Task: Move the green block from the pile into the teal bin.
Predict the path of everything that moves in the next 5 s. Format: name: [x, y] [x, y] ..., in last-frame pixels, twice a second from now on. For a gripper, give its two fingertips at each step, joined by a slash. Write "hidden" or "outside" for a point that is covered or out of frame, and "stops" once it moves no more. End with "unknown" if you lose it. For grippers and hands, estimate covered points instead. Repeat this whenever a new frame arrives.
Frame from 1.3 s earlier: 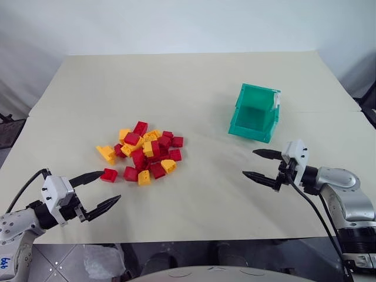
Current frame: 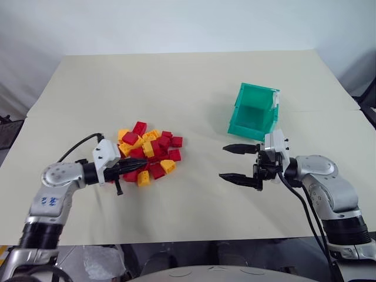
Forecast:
green block: hidden [135, 150] [136, 150] [136, 150] [137, 150] [137, 150] [136, 150] [136, 149] [136, 149] [148, 131] [192, 137]
pile of red and yellow blocks: [143, 153] [142, 151] [142, 153] [142, 154] [143, 154] [143, 154] [143, 154] [145, 154] [145, 153] [148, 152] [150, 150]
left gripper: [146, 160]/[147, 162] [136, 144]/[137, 146] [136, 158]/[137, 160] [116, 157]/[121, 163] [89, 155]/[104, 169] [106, 148]/[121, 167] [131, 139]/[142, 159] [139, 138]/[147, 155] [140, 139]/[146, 154] [153, 119]/[158, 135] [198, 127]/[200, 143]
right gripper: [222, 148]/[219, 175] [222, 149]/[217, 175] [223, 145]/[217, 171] [221, 143]/[217, 169] [218, 139]/[215, 164] [218, 138]/[214, 164] [222, 141]/[216, 166] [223, 140]/[217, 166] [224, 138]/[217, 163] [229, 138]/[222, 163] [242, 141]/[234, 166]

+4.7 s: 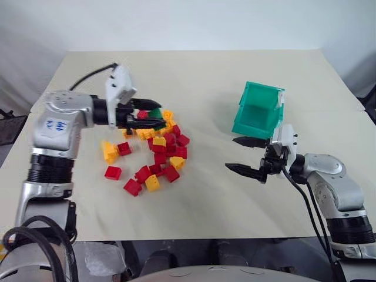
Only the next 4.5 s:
green block: [156, 119] [215, 149] [219, 159] [220, 161] [220, 162] [216, 162] [216, 163] [244, 119] [251, 107] [254, 109]
left gripper: [162, 106]/[166, 123] [222, 140]/[223, 157] [196, 147]/[199, 165] [159, 145]/[166, 167] [130, 146]/[140, 171] [135, 151]/[143, 182] [138, 152]/[145, 183] [149, 138]/[160, 168] [172, 121]/[184, 148] [151, 122]/[165, 148]
right gripper: [232, 140]/[224, 164] [248, 142]/[240, 167] [259, 143]/[250, 169] [271, 144]/[263, 171] [275, 144]/[268, 171] [237, 150]/[236, 176] [215, 154]/[214, 175] [242, 108]/[232, 127] [249, 96]/[237, 110] [251, 100]/[241, 123]

